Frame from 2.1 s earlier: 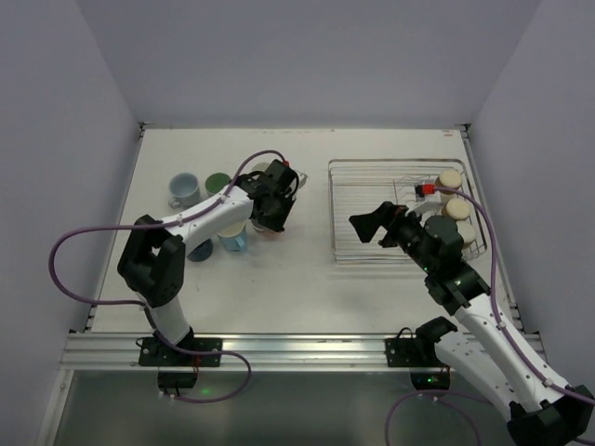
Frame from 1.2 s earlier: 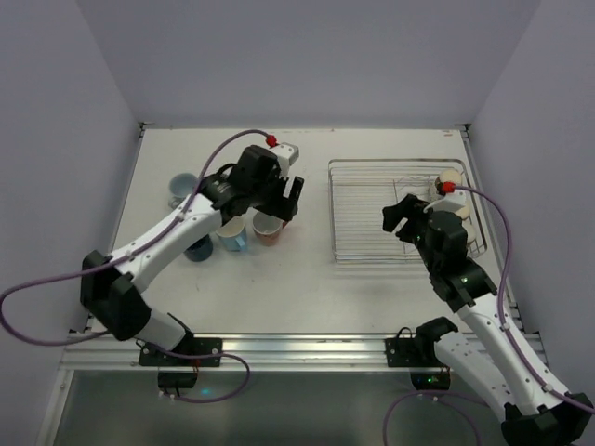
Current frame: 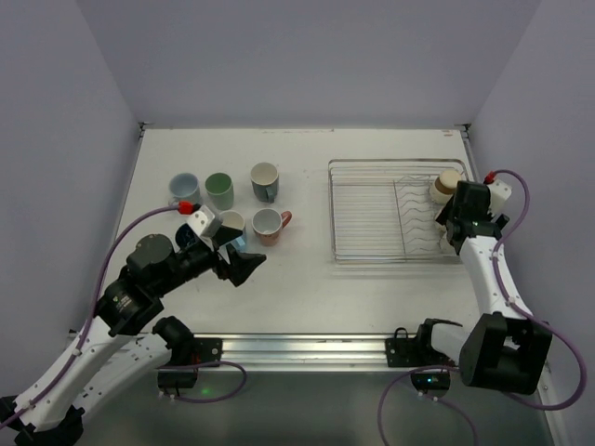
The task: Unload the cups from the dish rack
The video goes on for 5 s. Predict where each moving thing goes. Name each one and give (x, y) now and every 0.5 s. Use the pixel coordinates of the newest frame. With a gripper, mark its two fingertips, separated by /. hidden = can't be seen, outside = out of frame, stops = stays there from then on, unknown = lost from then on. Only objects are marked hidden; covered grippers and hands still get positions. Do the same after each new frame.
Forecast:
cream tumbler with brown band: (459, 238) (459, 238) hidden (388, 204) (305, 220) (286, 221) (254, 258) hidden (258, 280) stops
robot's left gripper: (243, 232)/(265, 255) (242, 231)/(265, 254) (245, 232)/(268, 254) (269, 231)/(284, 244) (298, 229)/(304, 235) (292, 228)/(293, 229) (252, 277)/(254, 278) (257, 290)/(261, 292) (257, 278)/(278, 293) (252, 230)/(281, 250) (236, 227)/(266, 247)
robot's right gripper: (453, 220)/(480, 238) (453, 228)/(473, 239) (466, 206)/(488, 222) (382, 200)/(400, 206) (312, 218)/(320, 215) (304, 227)/(315, 222) (335, 230)/(360, 224) (344, 228)/(373, 224) (361, 219)/(392, 220) (418, 205)/(441, 219) (446, 201)/(471, 224)

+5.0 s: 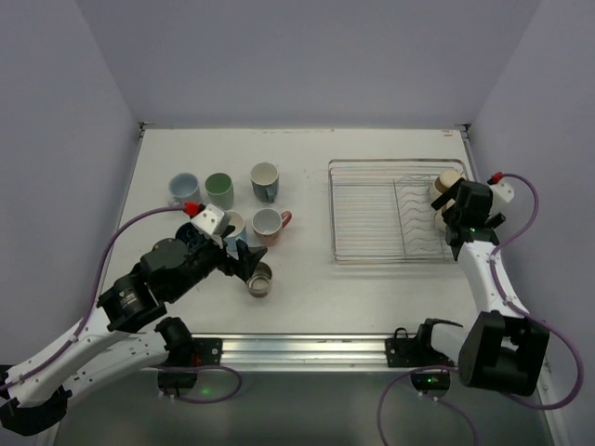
cream tumbler with brown band: (452, 216) (452, 216) (452, 204) (403, 194) (341, 215) (306, 222) (269, 228) (256, 262) (256, 273) stops
robot's left gripper: (236, 227)/(266, 247) (235, 226)/(265, 247) (238, 226)/(268, 246) (273, 229)/(297, 250) (311, 224)/(327, 236) (314, 231)/(315, 231) (267, 241)/(268, 241) (261, 268)/(263, 269) (262, 276)/(263, 276) (256, 279)/(261, 283) (253, 263)/(272, 276)
robot's right gripper: (445, 202)/(470, 226) (446, 204)/(466, 222) (450, 194)/(469, 211) (408, 188)/(424, 197) (346, 215)/(350, 213) (326, 230)/(325, 228) (326, 235)/(342, 231) (334, 237)/(356, 232) (334, 237)/(356, 233) (336, 235)/(359, 232) (344, 228)/(368, 228)

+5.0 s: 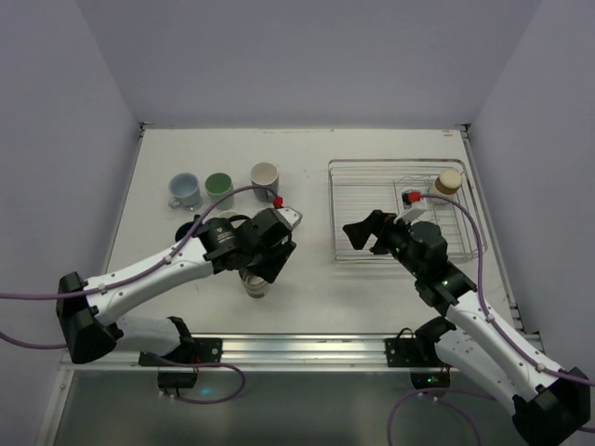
cream tumbler with brown band: (445, 186) (445, 186) (445, 186) (445, 186) (448, 180) (389, 172) (338, 211) (316, 226) (291, 224) (257, 256) (253, 265)
robot's left gripper: (256, 259)/(275, 272) (247, 232)/(274, 254) (241, 233)/(269, 257) (242, 233)/(270, 257) (240, 230)/(269, 252) (260, 227)/(285, 249) (301, 226)/(317, 238) (313, 227)/(321, 233) (298, 222)/(299, 222) (261, 259)/(263, 260) (262, 265)/(263, 265)
robot's right gripper: (345, 226)/(370, 226) (416, 176)/(441, 191) (441, 164)/(466, 184) (440, 171)/(463, 187) (444, 170)/(464, 183) (398, 159)/(417, 170) (333, 210)/(338, 208) (329, 228)/(329, 224) (321, 235)/(325, 230) (333, 242)/(351, 237) (334, 243)/(354, 238)

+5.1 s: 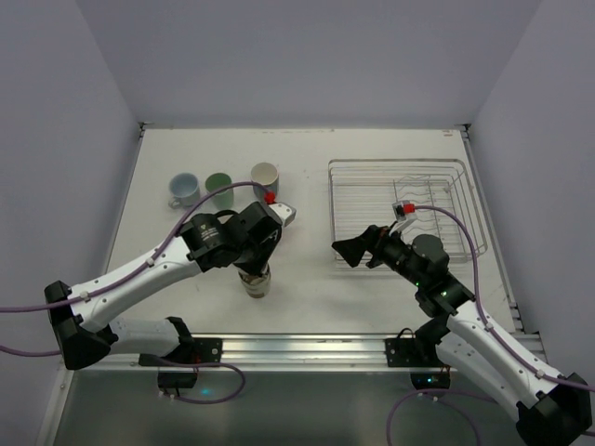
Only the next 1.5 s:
robot's left gripper: (262, 266)/(263, 267) (256, 269)/(263, 274) (247, 232)/(280, 250) (158, 184)/(194, 193)
robot's right gripper: (334, 243)/(354, 238) (334, 243)/(354, 238) (341, 239)/(362, 232) (422, 218)/(449, 207)

